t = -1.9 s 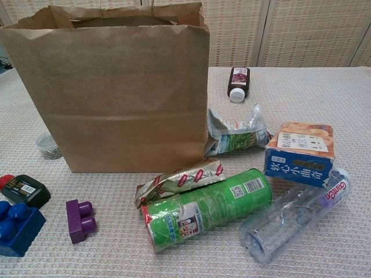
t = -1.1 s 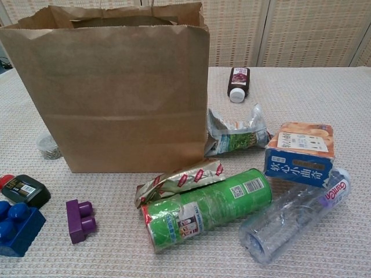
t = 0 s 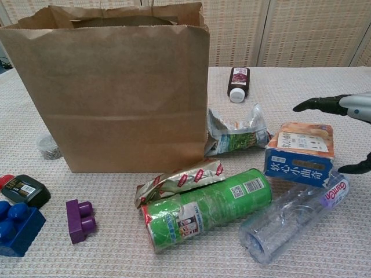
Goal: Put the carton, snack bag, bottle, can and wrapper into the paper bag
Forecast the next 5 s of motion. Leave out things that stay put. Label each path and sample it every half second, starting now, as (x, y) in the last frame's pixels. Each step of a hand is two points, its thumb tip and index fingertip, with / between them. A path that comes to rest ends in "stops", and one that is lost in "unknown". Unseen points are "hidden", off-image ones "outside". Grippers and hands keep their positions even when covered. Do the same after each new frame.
blue and orange cookie carton: (300, 154) (289, 154) (285, 155) (289, 160) (296, 168) (296, 168) (296, 169) (296, 169) (296, 158) (321, 71) hidden
clear plastic bottle: (293, 215) (294, 216) (293, 214) (296, 217) (302, 223) (301, 222) (304, 224) (311, 229) (307, 226) stops
right robot hand: (339, 170)/(294, 109) (311, 178)/(262, 123) (304, 175)/(258, 124) (298, 174)/(256, 127) (298, 177)/(257, 132) (306, 179)/(262, 132) (314, 182)/(267, 135) (310, 190)/(263, 143) (304, 172)/(275, 134) (327, 91)/(315, 42) outside

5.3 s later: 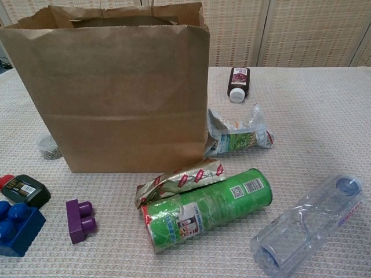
blue and orange cookie carton: hidden hidden hidden hidden (151, 8) (157, 16) hidden hidden hidden hidden hidden
crumpled silver and green snack bag: (237, 134) (237, 134) (237, 134) (237, 134) (237, 134) (237, 134) (237, 134) (237, 134) (237, 134) (237, 134) (245, 124)
right robot hand: outside outside outside outside outside outside outside (316, 52)/(295, 27) (302, 134)/(275, 79) (258, 150)/(238, 105) (248, 138)/(236, 106)

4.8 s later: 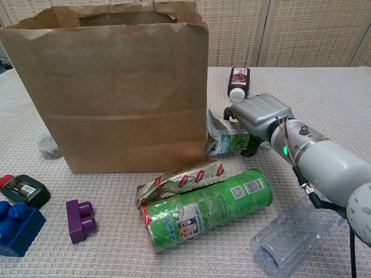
crumpled silver and green snack bag: (236, 135) (258, 107) (335, 5) hidden hidden (154, 13) hidden hidden hidden hidden hidden
right robot hand: (242, 153)/(226, 118) (257, 115)/(250, 88) outside outside outside (162, 1)/(148, 0) (174, 1)/(150, 0) (250, 13)/(221, 0) (320, 77)/(265, 35) (362, 172)/(280, 113) (367, 228)/(279, 170)

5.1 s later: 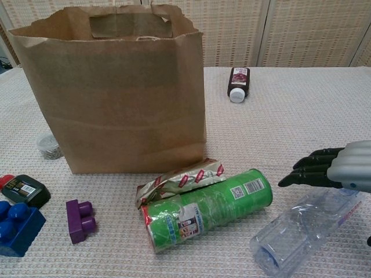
clear plastic bottle: (307, 226) (310, 230) (327, 141) (326, 21) (304, 2) hidden (177, 2) (145, 8) (150, 13) (162, 12) hidden
right robot hand: (368, 243)/(279, 185) (358, 249)/(290, 208) (365, 165)/(332, 134) (362, 64)/(348, 28) outside outside outside outside (120, 4)/(140, 0) (125, 14)/(135, 0) (115, 27)/(116, 0)

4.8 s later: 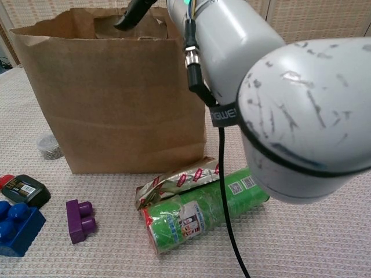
green chip can: (206, 209) (206, 209) (206, 209) (206, 209) (206, 209) (206, 211) (206, 213) (210, 212) (222, 224) (238, 240) (260, 211)
gold and red foil wrapper: (179, 182) (179, 182) (179, 182) (179, 182) (179, 182) (177, 184) (177, 185) (178, 183) (178, 187) (176, 193) (178, 193)
right robot hand: (115, 27)/(116, 0) outside (314, 64)/(284, 0) (295, 166)/(234, 101) (261, 224)/(193, 159) (265, 246)/(195, 178) (261, 255)/(189, 180) (259, 257)/(193, 185) (264, 264)/(198, 194) (267, 270)/(206, 205) (273, 243)/(230, 181)

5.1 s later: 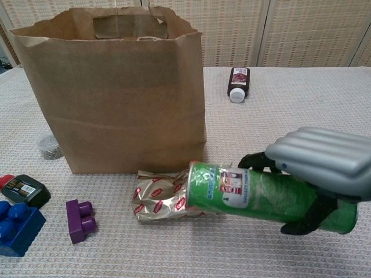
green chip can: (271, 198) (336, 86) (365, 3) hidden (179, 2) (139, 8) hidden hidden hidden hidden hidden
right robot hand: (282, 231)/(239, 168) (357, 130)/(334, 53) outside outside outside (104, 28)/(119, 0) (114, 17)/(121, 0) (181, 5)/(172, 0) (290, 58)/(257, 32) (316, 173)/(257, 113) (277, 223)/(213, 162)

